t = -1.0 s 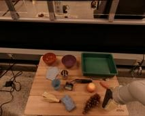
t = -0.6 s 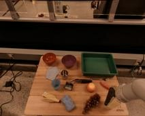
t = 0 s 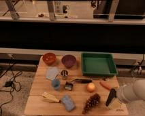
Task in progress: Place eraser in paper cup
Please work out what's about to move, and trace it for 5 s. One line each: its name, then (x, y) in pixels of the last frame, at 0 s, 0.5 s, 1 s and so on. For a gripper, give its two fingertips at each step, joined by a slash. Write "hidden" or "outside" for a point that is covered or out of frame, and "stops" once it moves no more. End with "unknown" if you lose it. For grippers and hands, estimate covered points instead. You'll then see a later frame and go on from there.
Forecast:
black eraser: (111, 98) (112, 98) (113, 98) (114, 99) (114, 100) stops
robot's right gripper: (111, 97)/(111, 96) (112, 97)/(112, 96) (113, 97)/(113, 96) (114, 99)/(114, 97) (114, 100)/(114, 99) (113, 104)/(115, 95) (112, 107)/(115, 92) (112, 108)/(116, 91) stops

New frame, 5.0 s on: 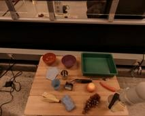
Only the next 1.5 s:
robot's right gripper: (112, 108)/(116, 91) (112, 109)/(116, 91) (110, 110)/(114, 91) (110, 110)/(113, 90)

